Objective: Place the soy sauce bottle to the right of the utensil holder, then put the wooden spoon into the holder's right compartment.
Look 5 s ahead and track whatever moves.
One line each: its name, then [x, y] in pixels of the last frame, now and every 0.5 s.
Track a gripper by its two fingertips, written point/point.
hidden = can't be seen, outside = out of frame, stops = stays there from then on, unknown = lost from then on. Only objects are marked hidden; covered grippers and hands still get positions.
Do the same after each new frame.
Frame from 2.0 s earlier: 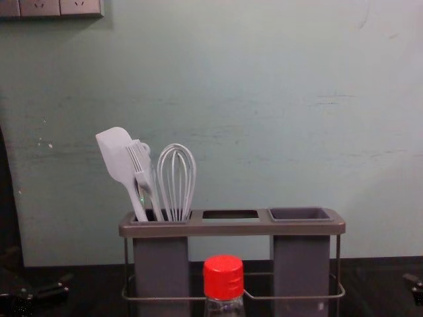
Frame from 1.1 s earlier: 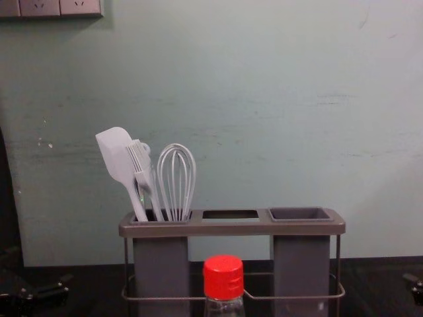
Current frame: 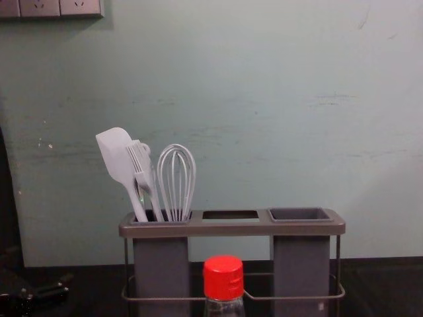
soy sauce bottle with red cap: [223, 300] [223, 300] [223, 300] [223, 300] [223, 300] [223, 300] [223, 300] [225, 300] [300, 295] [375, 290] [422, 291]
right gripper: outside [373, 291]/[389, 249] [325, 306]/[339, 261] [253, 315]/[274, 270] [210, 308]/[237, 265] [205, 305]/[233, 264] [213, 295]/[228, 272] [215, 293]/[228, 272] outside outside outside

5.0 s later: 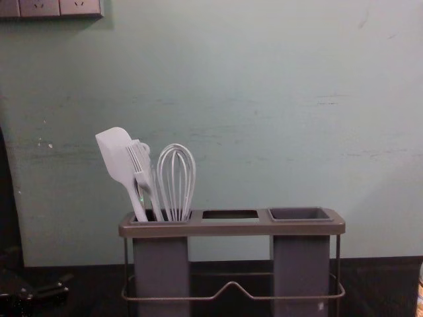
soy sauce bottle with red cap: [422, 291] [406, 269] [393, 266] [382, 264] [375, 265] stops
right gripper: outside [404, 227]/[416, 216] [390, 223]/[402, 214] [379, 220]/[391, 211] [371, 221]/[383, 212] [371, 223]/[383, 214] [368, 225]/[385, 209] [367, 227]/[387, 208] [363, 248]/[383, 223] [359, 269]/[380, 238] [356, 290]/[377, 254]

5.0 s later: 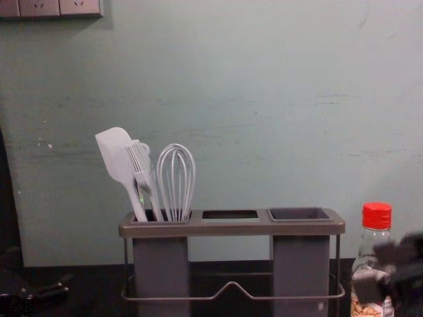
right gripper: [356, 290]/[377, 254] [336, 307]/[358, 293] [324, 316]/[347, 316] outside outside outside outside outside outside outside [291, 259]/[325, 229]

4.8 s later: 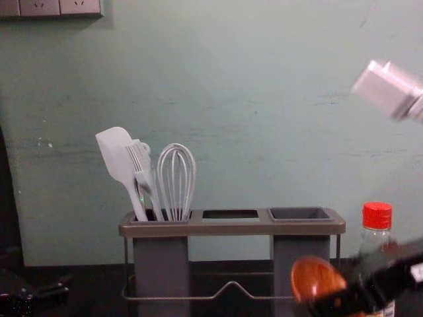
wooden spoon: [336, 302] [353, 215] [328, 146] [301, 109] [288, 104] [283, 118] [282, 136] [288, 163] [289, 195] [290, 205] [293, 213]
right gripper: [295, 313]/[327, 281] [284, 178]/[321, 152] [269, 97]/[311, 78] [254, 59]/[297, 44] [247, 58]/[288, 46] [244, 75]/[284, 61] [242, 95]/[282, 80] [248, 123]/[287, 107] [250, 157]/[290, 139] [252, 168]/[294, 150] [252, 169]/[301, 149]

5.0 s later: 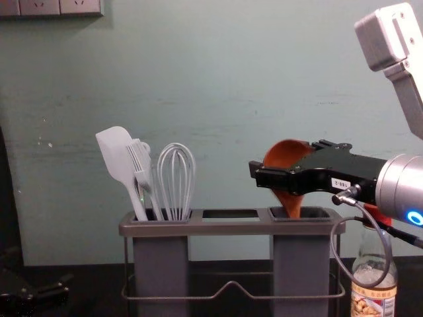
right gripper: [252, 169]/[301, 149] [252, 163]/[301, 141] [256, 151]/[305, 128] [275, 122]/[325, 102] [316, 144]/[356, 124] [350, 207]/[381, 180] [336, 281]/[368, 242] [322, 314]/[357, 273] [316, 316]/[351, 276] stops

